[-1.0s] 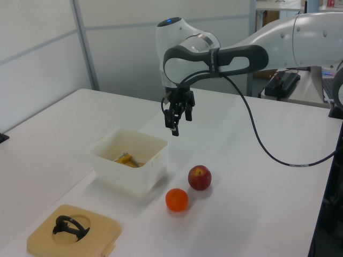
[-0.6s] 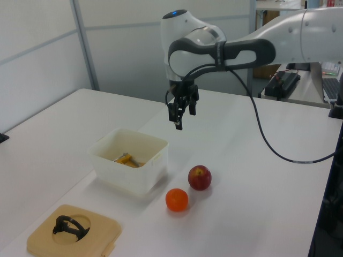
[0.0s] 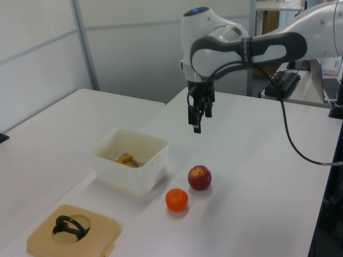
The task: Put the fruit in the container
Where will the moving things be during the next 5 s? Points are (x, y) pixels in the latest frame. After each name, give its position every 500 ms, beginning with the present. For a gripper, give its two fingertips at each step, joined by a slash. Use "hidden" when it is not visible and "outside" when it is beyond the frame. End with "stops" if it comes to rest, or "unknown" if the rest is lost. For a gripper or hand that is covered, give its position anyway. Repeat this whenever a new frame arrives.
red apple: (200, 178) (200, 178) (200, 178) (201, 178) (197, 173) (177, 146) (156, 137) (150, 151) (151, 161) stops
gripper: (208, 117)/(198, 131) (204, 141)/(194, 156) (196, 159)/(188, 175) (203, 168)/(197, 186) (203, 170)/(198, 186) (182, 140)/(172, 153) (163, 133)/(150, 144) (159, 133)/(144, 144) (176, 142)/(162, 155) (185, 166)/(174, 183) (187, 181)/(179, 201)

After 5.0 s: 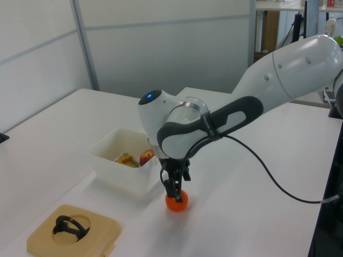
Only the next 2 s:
orange: (177, 200) (177, 200) (174, 195) (153, 154) (145, 145)
gripper: (187, 181)/(179, 201) (184, 189)/(178, 210) (180, 190)/(175, 207) (161, 152)/(151, 165) (154, 141)/(140, 153)

